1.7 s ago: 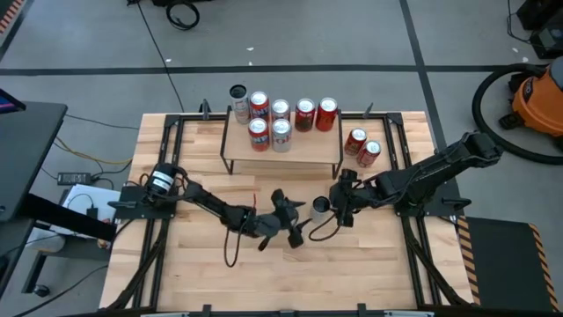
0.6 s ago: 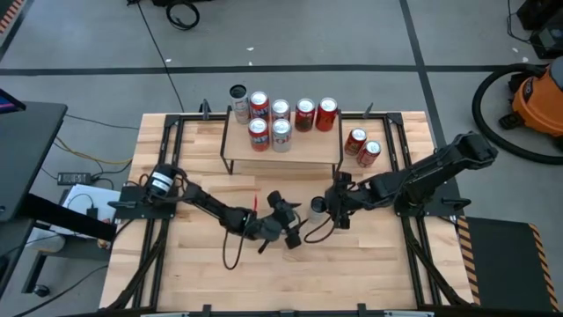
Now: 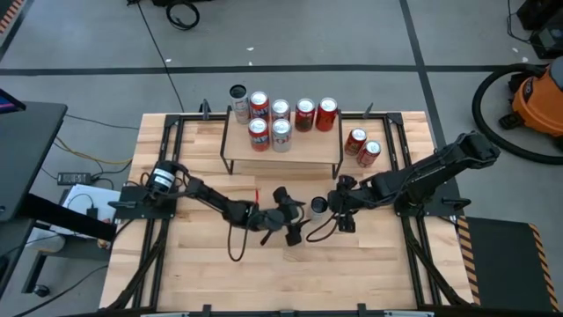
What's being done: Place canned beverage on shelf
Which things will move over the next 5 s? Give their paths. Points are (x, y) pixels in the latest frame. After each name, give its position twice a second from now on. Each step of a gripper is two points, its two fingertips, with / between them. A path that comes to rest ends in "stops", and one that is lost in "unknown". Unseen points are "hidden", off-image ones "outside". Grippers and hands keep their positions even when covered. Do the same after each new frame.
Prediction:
tall silver can with black lid: (318, 210) (318, 210) (318, 210) (318, 211) (318, 211) (318, 212) (316, 214) (308, 216) (300, 212) (281, 202) (254, 181)
robot's left gripper: (305, 205)/(310, 220) (309, 204)/(312, 222) (313, 195)/(316, 215) (317, 196)/(318, 214) (319, 200)/(320, 218) (324, 204)/(324, 220) (317, 202)/(316, 217) (309, 207)/(309, 222) (303, 200)/(303, 215) (280, 192)/(283, 207) (249, 170)/(253, 184)
robot's right gripper: (331, 218)/(332, 199) (329, 220)/(330, 201) (327, 218)/(328, 198) (327, 220)/(327, 200) (322, 224)/(322, 203) (321, 224)/(321, 204) (327, 222)/(326, 202) (328, 223)/(328, 202) (325, 226)/(325, 206) stops

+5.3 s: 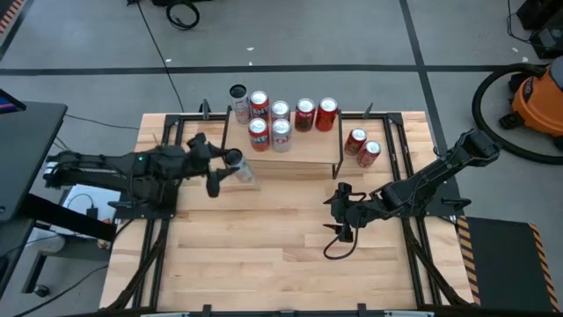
tall silver can with black lid: (239, 166) (236, 141) (237, 129) (238, 125) (238, 125) (237, 125) (237, 125) (237, 125) (238, 125) (237, 126) (235, 129)
robot's left gripper: (235, 153)/(240, 167) (229, 128)/(234, 141) (233, 109)/(238, 121) (236, 110)/(241, 122) (234, 107)/(240, 123) (227, 107)/(234, 124) (224, 109)/(234, 126) (229, 113)/(238, 130) (231, 111)/(240, 127) (233, 114)/(240, 127) (233, 117)/(239, 131)

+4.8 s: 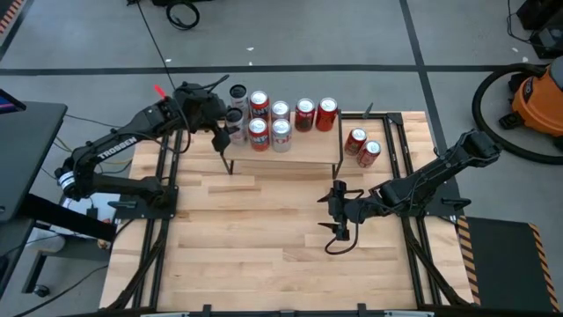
red soda can: (369, 154) (369, 154) (369, 154) (369, 154) (369, 154) (369, 154) (369, 154) hidden hidden (369, 154) (361, 168)
robot's left gripper: (233, 116)/(239, 129) (230, 120)/(236, 134) (229, 121)/(235, 136) (230, 121)/(237, 136) (232, 114)/(238, 130) (243, 112)/(248, 131) (277, 193)/(273, 210) (272, 214)/(270, 227) stops
robot's right gripper: (318, 223)/(317, 202) (318, 223)/(317, 202) (317, 223)/(317, 202) (317, 223)/(317, 202) (317, 223)/(317, 202) (317, 223)/(317, 202) (325, 213)/(328, 193) (351, 187)/(358, 168) (359, 149)/(370, 134) (365, 151)/(377, 137) (365, 163)/(376, 150)

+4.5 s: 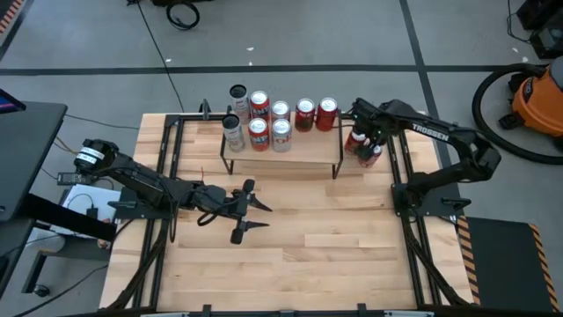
red soda can: (369, 154) (361, 168) (353, 181) (345, 195) hidden hidden hidden hidden hidden hidden hidden
robot's right gripper: (365, 151)/(377, 137) (365, 163)/(376, 150) (359, 175)/(369, 161) (350, 198)/(354, 182) (332, 217)/(330, 198) (323, 226)/(317, 203) (317, 218)/(313, 194) (319, 213)/(318, 189) (324, 225)/(324, 202) (328, 213)/(325, 193) (327, 191)/(324, 173)

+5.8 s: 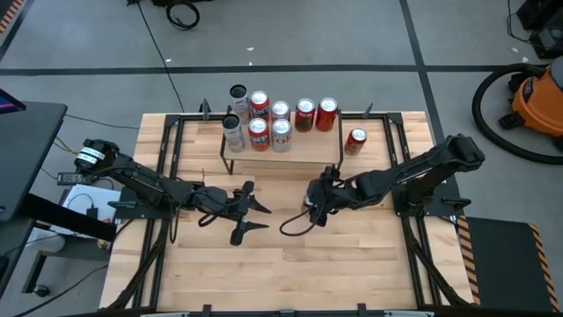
robot's right gripper: (304, 204)/(310, 185) (305, 209)/(312, 190) (312, 220)/(308, 200) (310, 213)/(305, 191) (303, 204)/(313, 183) (309, 211)/(318, 191) (316, 216)/(311, 198) (307, 209)/(307, 186) (302, 202)/(313, 182) (305, 208)/(311, 191) (311, 213)/(308, 192)

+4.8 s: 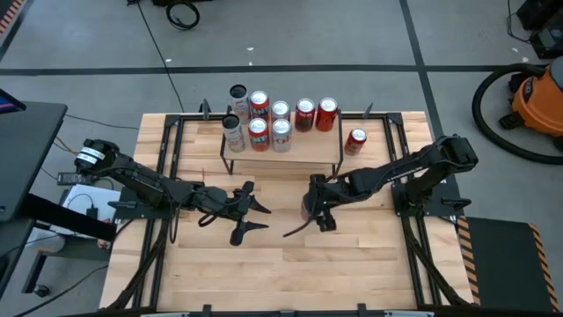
red soda can: (311, 203) (310, 201) (311, 199) (311, 198) hidden hidden hidden hidden hidden (301, 142) (301, 142)
robot's right gripper: (310, 218)/(306, 199) (306, 211)/(305, 189) (306, 208)/(309, 186) (318, 204)/(320, 182) (309, 207)/(309, 185) (308, 208)/(308, 189) (305, 201)/(304, 183) (298, 180)/(297, 160) (301, 156)/(301, 138) (297, 154)/(298, 134) (299, 152)/(299, 129)

